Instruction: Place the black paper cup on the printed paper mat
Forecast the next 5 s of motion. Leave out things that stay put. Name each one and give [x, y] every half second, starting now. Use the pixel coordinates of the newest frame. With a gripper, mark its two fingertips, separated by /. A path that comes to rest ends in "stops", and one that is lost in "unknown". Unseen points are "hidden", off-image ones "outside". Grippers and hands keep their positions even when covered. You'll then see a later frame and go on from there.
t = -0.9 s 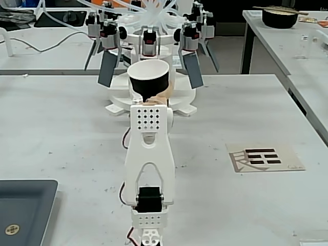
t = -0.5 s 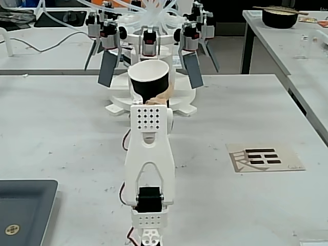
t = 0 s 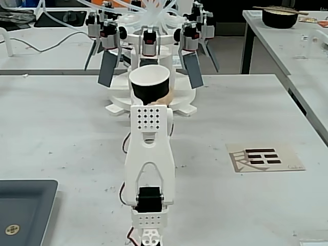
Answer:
black paper cup: [150, 91] [150, 86] [150, 87] [151, 95] [157, 104] [171, 105] [193, 109] [220, 114] [247, 109] [262, 113] [269, 119]
gripper: [156, 94]/[154, 94] [156, 89]/[154, 89] [155, 93]/[154, 93] [155, 100]/[154, 100] [161, 109]/[160, 109] [175, 113]/[174, 113] [197, 117]/[196, 117] [225, 118]/[223, 118] [251, 112]/[250, 112] [263, 114]/[262, 114] [270, 119]/[269, 119]

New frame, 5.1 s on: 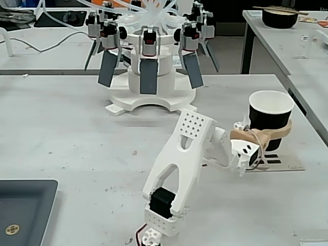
black paper cup: [270, 120] [268, 131] [264, 133] stops
gripper: [270, 121]/[269, 121] [270, 131]/[268, 131] [266, 135]/[264, 134] [281, 147]/[259, 136] [281, 139]/[253, 126] [271, 137]/[241, 123] [242, 123]/[217, 112] [202, 101]/[184, 97] [164, 95]/[147, 96] [158, 83]/[144, 84] [158, 83]/[151, 83]

